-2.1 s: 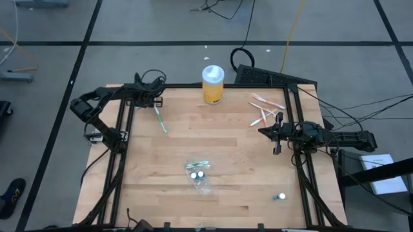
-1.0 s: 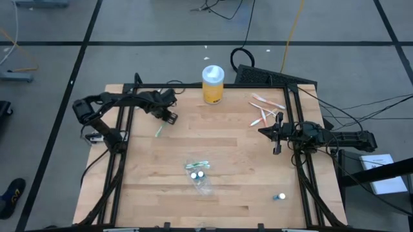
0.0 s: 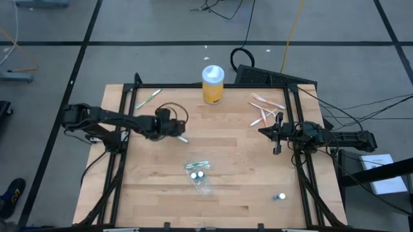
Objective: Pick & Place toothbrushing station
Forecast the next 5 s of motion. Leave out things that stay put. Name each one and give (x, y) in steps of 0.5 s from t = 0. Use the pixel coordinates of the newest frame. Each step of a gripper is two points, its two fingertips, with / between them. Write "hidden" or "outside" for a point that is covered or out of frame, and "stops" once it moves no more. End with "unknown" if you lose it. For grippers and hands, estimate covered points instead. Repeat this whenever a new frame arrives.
robot's left gripper: (171, 120)/(176, 120) (163, 127)/(168, 127) (157, 131)/(161, 132) (147, 129)/(157, 125) (159, 124)/(168, 118) (163, 127)/(171, 120) (168, 123)/(176, 117) (169, 123)/(177, 117) (170, 123)/(177, 119) (172, 124)/(176, 122) (173, 124)/(175, 123)

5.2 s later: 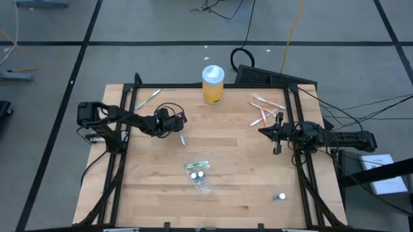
green and white toothbrush: (181, 131) (183, 134) (186, 136) (192, 147) (198, 159) (199, 162) (198, 163) (196, 163) stops
robot's left gripper: (174, 123)/(175, 123) (179, 110)/(180, 110) (189, 117)/(190, 118) (200, 146)/(200, 147) (206, 156)/(206, 157) (208, 160)/(208, 162) (208, 161)/(208, 163) (208, 156)/(208, 160) (205, 152)/(206, 162) (184, 122)/(190, 128) (165, 101)/(172, 102)

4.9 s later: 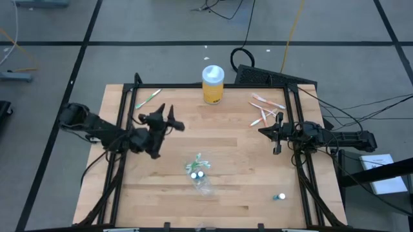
green and white toothbrush: (148, 99) (148, 99) (148, 99) (148, 99) (148, 99) (148, 99) (149, 100) (155, 102) (167, 105) (171, 106) hidden
robot's left gripper: (165, 103)/(173, 105) (192, 110)/(194, 112) (163, 95)/(163, 95) (151, 93)/(152, 93) (146, 94)/(146, 94) (148, 99)/(148, 99) (148, 96)/(149, 96) (150, 99)/(150, 99) (172, 99)/(173, 99) (164, 107)/(164, 108) (159, 114)/(167, 118)

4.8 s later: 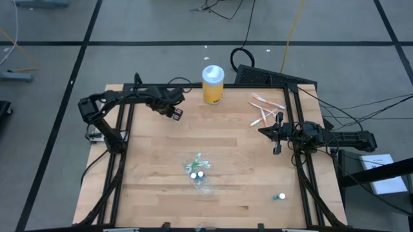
robot's left gripper: (164, 110)/(168, 113) (162, 111)/(171, 114) (181, 103)/(189, 107) (183, 100)/(186, 109) (179, 106)/(181, 115) (181, 107)/(181, 117) (182, 107)/(181, 117) (182, 109)/(181, 117) (185, 112)/(184, 116) (190, 104)/(191, 107) (189, 102)/(190, 105)

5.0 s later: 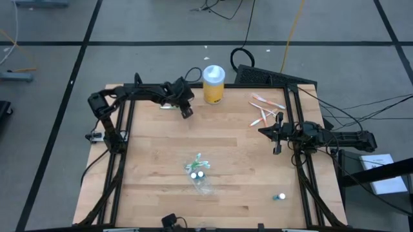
green and white toothbrush: (175, 107) (175, 107) (175, 107) (178, 106) (182, 104) (189, 122) (192, 142) (189, 158) (192, 157) stops
robot's left gripper: (189, 102)/(190, 105) (189, 104)/(191, 110) (189, 105)/(189, 105) (192, 102)/(192, 102) (196, 99)/(196, 99) (202, 102)/(202, 102) (197, 141)/(197, 141) (195, 153)/(195, 153) (197, 149)/(197, 149) stops

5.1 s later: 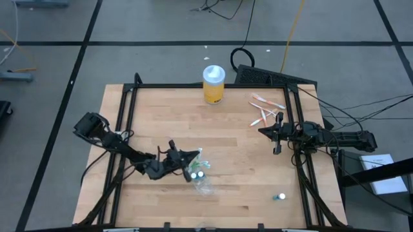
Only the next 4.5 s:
robot's left gripper: (199, 152)/(199, 152) (200, 152)/(201, 155) (198, 148)/(201, 155) (200, 145)/(202, 157) (202, 139)/(204, 151) (202, 138)/(204, 151) (202, 137)/(204, 149) (198, 129)/(200, 141) (184, 122)/(185, 131) (183, 122)/(185, 131)

